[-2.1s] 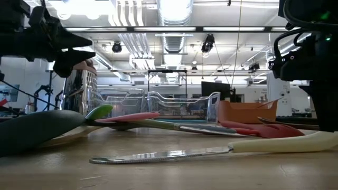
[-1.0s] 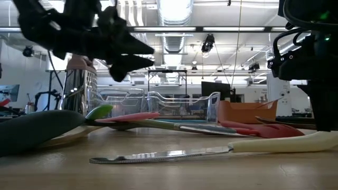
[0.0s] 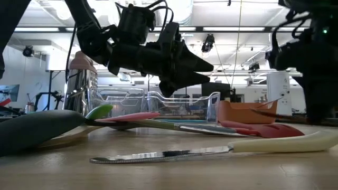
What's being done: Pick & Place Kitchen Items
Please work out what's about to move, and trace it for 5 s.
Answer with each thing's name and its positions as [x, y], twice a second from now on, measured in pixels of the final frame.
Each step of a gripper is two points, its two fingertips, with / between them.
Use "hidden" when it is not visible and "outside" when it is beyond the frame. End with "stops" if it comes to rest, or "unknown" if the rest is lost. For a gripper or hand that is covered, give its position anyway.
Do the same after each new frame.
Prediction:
brown wooden spoon: [302, 120] [257, 71] [244, 63] [233, 56] [229, 55] [218, 53] [178, 45] [143, 46] [131, 63] [127, 79] [124, 90]
robot's left gripper: [207, 80]/[210, 70] [209, 77]/[212, 65] [215, 54]/[214, 39] [217, 49]/[216, 34] [217, 45]/[216, 41] [215, 46]/[215, 42] [187, 39]/[187, 37] [141, 40]/[142, 39] [134, 63]/[135, 63] [127, 80]/[128, 79] [122, 94]/[124, 93]
robot's right gripper: [310, 120]/[311, 120] [241, 67]/[242, 67] [225, 54]/[226, 54] [216, 50]/[217, 50] [214, 49]/[214, 50] [218, 41]/[221, 46] [255, 50]/[260, 55] [269, 67]/[273, 68] [276, 80]/[279, 79] [281, 85]/[284, 83] [281, 85]/[284, 83]

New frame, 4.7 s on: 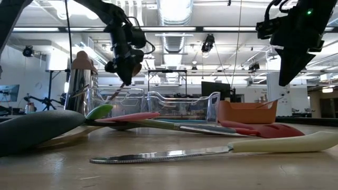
brown wooden spoon: [125, 83] [123, 95] [122, 102] [122, 107] [122, 108] [122, 111] [121, 116] stops
robot's left gripper: [126, 84]/[127, 84] [122, 98]/[123, 97] [122, 107]/[123, 107] [124, 109]/[125, 109] [125, 110]/[127, 109] [124, 110]/[126, 109] [126, 91]/[129, 90] [136, 52]/[137, 51] [146, 18]/[146, 17] [143, 21]/[143, 21] [132, 25]/[132, 24]
robot's right gripper: [281, 85]/[284, 83] [281, 85]/[284, 83] [279, 84]/[282, 83] [278, 84]/[281, 83] [277, 84]/[280, 82] [277, 84]/[280, 82] [277, 84]/[280, 82] [277, 84]/[279, 82] [277, 83]/[279, 82] [256, 77]/[257, 78] [222, 47]/[222, 52]

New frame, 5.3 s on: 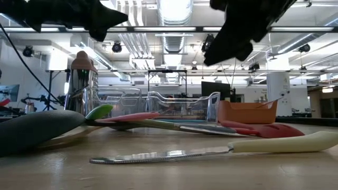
knife with olive green handle: [191, 128] [191, 128] [191, 128] [191, 128] [191, 128] [191, 128] [192, 128] [193, 127] [193, 111] [192, 73] [230, 63]
robot's right gripper: [205, 62]/[205, 66] [183, 79]/[184, 81] [177, 107]/[178, 107] [174, 116]/[176, 116] [174, 116]/[175, 116] [170, 114]/[172, 115] [166, 138]/[167, 136] [168, 139]/[169, 139] [165, 114]/[166, 114] [195, 77]/[196, 77] [232, 68]/[233, 68]

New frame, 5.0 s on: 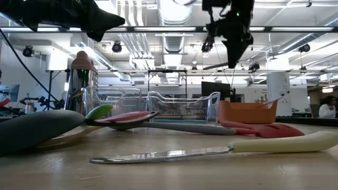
knife with olive green handle: [230, 63] [248, 77] [248, 90] [248, 103] [247, 108] stops
robot's left gripper: [124, 20]/[124, 20] [125, 21]/[124, 21] [125, 21]/[125, 21] [125, 21]/[125, 21] [125, 21]/[125, 21] [125, 21]/[125, 21] [125, 22]/[125, 21] [125, 22]/[125, 21] [114, 47]/[111, 44] [101, 61]/[92, 60] [107, 79]/[96, 79]
robot's right gripper: [232, 68]/[233, 68] [247, 81]/[248, 81] [251, 101]/[251, 100] [247, 109]/[248, 109] [244, 110]/[244, 110] [240, 104]/[242, 104] [240, 87]/[241, 87] [236, 62]/[238, 62] [237, 45]/[237, 47] stops

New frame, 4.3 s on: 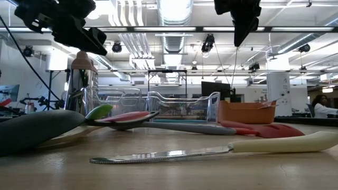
pink silicone spatula: [122, 117] [122, 117] [122, 117] [122, 117] [122, 117] [122, 117] [122, 117] [122, 117] [121, 117] [116, 106] [106, 62]
robot's left gripper: [105, 52]/[98, 50] [104, 74]/[94, 73] [108, 75]/[97, 74] [95, 68]/[79, 67] [106, 83]/[89, 82] [134, 101]/[120, 103] [128, 111]/[114, 112] [133, 120]/[119, 122] [134, 130]/[124, 132] [128, 123]/[122, 124] [129, 56]/[124, 55]

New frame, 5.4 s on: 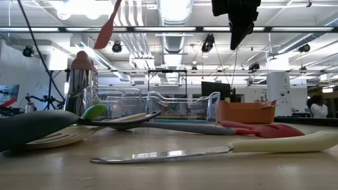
pink silicone spatula: [114, 14] [117, 6] [138, 3] [166, 3] [172, 2] [173, 2] [174, 3] [192, 8] [213, 23] [201, 56] [190, 75]
robot's left gripper: outside outside outside outside outside outside outside outside [178, 6]/outside [160, 2]/outside [156, 17]/[154, 9]
robot's right gripper: [232, 48]/[232, 49] [182, 19]/[182, 21] [176, 13]/[176, 15] outside/[179, 4] outside outside/[165, 2] [166, 2]/[166, 2] [183, 4]/[183, 4] [205, 25]/[206, 25] [197, 64]/[197, 64] [187, 84]/[187, 84]

